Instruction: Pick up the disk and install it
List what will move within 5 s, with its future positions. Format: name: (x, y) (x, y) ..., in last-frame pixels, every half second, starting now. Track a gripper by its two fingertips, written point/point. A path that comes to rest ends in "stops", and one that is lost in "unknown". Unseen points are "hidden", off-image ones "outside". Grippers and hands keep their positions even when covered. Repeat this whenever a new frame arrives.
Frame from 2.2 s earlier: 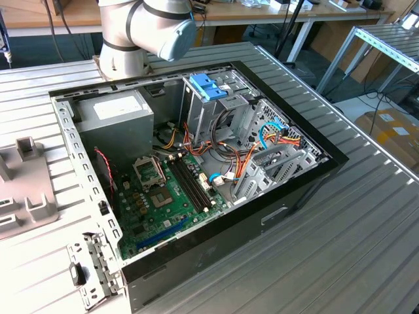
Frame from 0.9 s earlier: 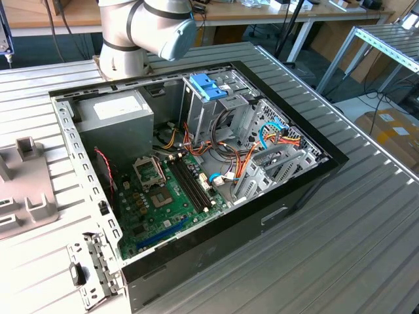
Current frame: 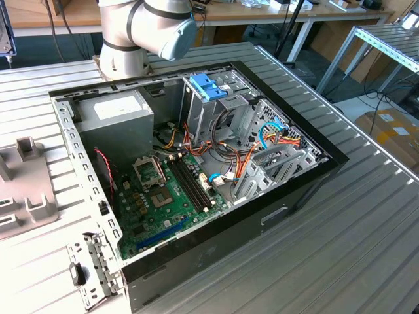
hard disk in blue caddy: (5, 29) (6, 28) (8, 26) (9, 25) (10, 25) (11, 24) stops

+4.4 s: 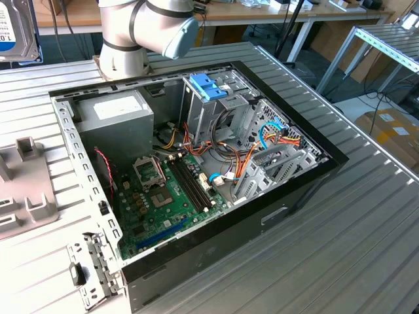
hard disk in blue caddy: (13, 23) (14, 23) (14, 22) (15, 22) (15, 22) (17, 21) (18, 21) (19, 21) (20, 21) stops

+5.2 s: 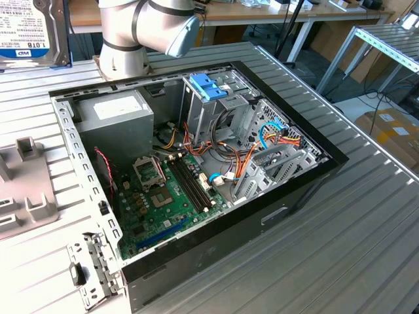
hard disk in blue caddy: (24, 21) (25, 21) (26, 22) (27, 22) (29, 23) (31, 24) (32, 26) (34, 27) (35, 29) (37, 30) (38, 31)

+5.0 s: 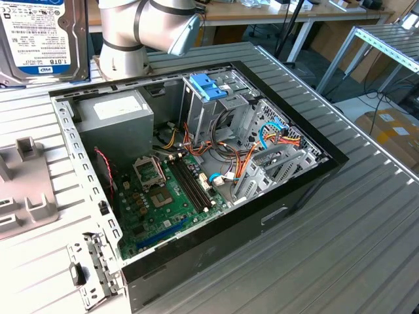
hard disk in blue caddy: (38, 31) (39, 33) (41, 34) (43, 35) (45, 36) (46, 37) (48, 39) (50, 40) (52, 41) (54, 43) (56, 44)
gripper: outside outside outside outside/(8, 2) outside/(11, 3) outside/(13, 5) outside/(15, 7) outside/(18, 9) outside/(21, 11) outside/(23, 13) (22, 1)/(27, 15)

